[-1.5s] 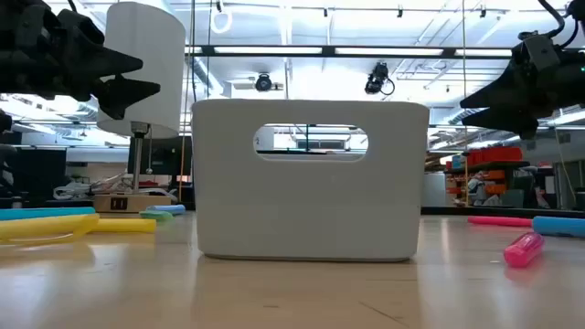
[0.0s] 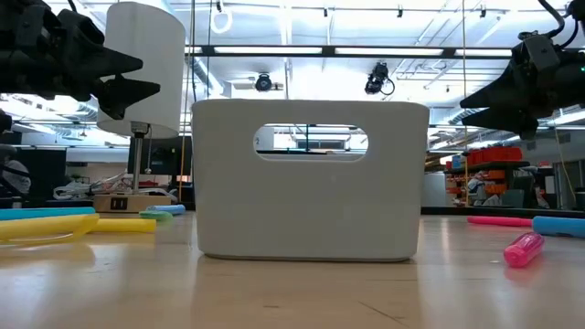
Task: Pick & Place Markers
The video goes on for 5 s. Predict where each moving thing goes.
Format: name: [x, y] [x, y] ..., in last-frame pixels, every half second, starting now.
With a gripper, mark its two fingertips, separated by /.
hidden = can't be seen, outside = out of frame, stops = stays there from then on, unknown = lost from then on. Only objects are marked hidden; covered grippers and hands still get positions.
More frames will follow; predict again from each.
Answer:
robot's right gripper: [460, 105]/[462, 121] [460, 105]/[462, 121] [460, 105]/[462, 121] [460, 105]/[462, 121] [459, 101]/[461, 118] [463, 49]/[460, 70] outside outside outside [422, 22]/[439, 30] [419, 40]/[438, 48]

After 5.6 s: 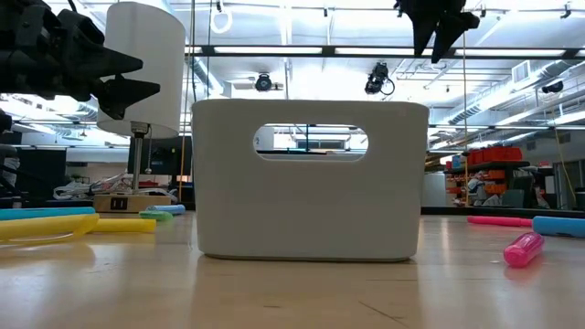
robot's right gripper: [417, 57]/[433, 64] [433, 84]/[447, 90] [478, 128]/[488, 131] [491, 154]/[501, 156] [510, 175]/[518, 176] [531, 202]/[538, 200] [521, 220]/[526, 219] [536, 234]/[538, 231] [533, 234]/[535, 233] [534, 234]/[535, 234] [527, 229]/[528, 229]

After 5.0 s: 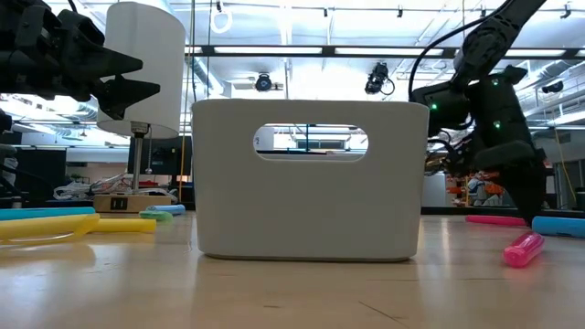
pink marker: [521, 221] [515, 177] [510, 133] [495, 104] [474, 86] [427, 81] [370, 91] hidden hidden hidden hidden
robot's right gripper: [527, 229]/[528, 229] [532, 206]/[533, 206] [514, 139]/[514, 139] [489, 88]/[489, 89] [476, 72]/[478, 73] [419, 83]/[421, 84] [344, 98]/[346, 100] [321, 99]/[322, 100] [311, 122]/[312, 123] [307, 157]/[308, 157] [310, 181]/[311, 181]

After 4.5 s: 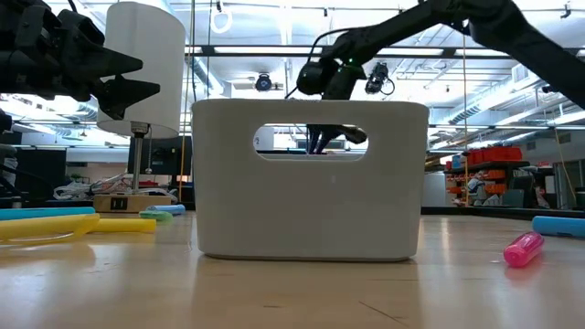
robot's right gripper: [307, 157]/[308, 157] [310, 181]/[311, 181] [308, 181]/[312, 182] [308, 181]/[313, 183] [305, 180]/[317, 184] [300, 177]/[311, 182] [296, 151]/[307, 157] [324, 114]/[333, 120] [338, 79]/[347, 86] [354, 57]/[362, 65] [369, 80]/[378, 88]

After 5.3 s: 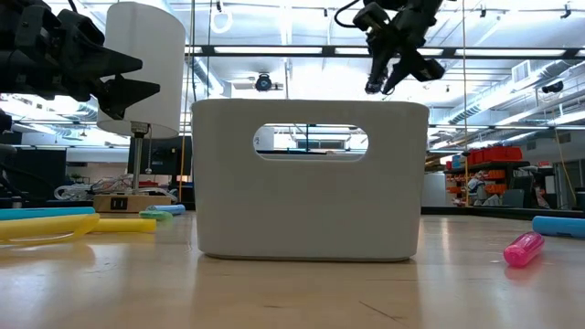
robot's right gripper: [370, 83]/[381, 93] [389, 93]/[402, 103] [392, 92]/[407, 104] [395, 81]/[412, 94] [387, 117]/[405, 127] [383, 143]/[401, 149] [376, 172]/[395, 176] [361, 189]/[380, 194] [368, 203]/[387, 207] [372, 210]/[391, 213] [375, 218]/[395, 222]

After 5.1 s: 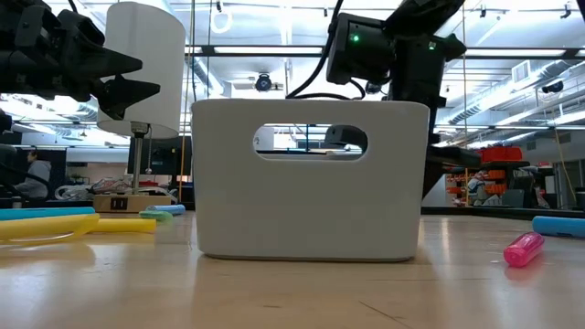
pink marker: hidden hidden hidden hidden [413, 188] [436, 139] [456, 106] [417, 88] [370, 76] [342, 80] hidden
robot's right gripper: [376, 219]/[396, 222] [382, 231]/[402, 233] [392, 234]/[399, 235] [395, 223]/[397, 223] [409, 188]/[410, 188] [439, 135]/[441, 135] [466, 99]/[467, 99] [423, 82]/[423, 82] [370, 67]/[370, 67] [337, 84]/[337, 84] [316, 121]/[316, 121]

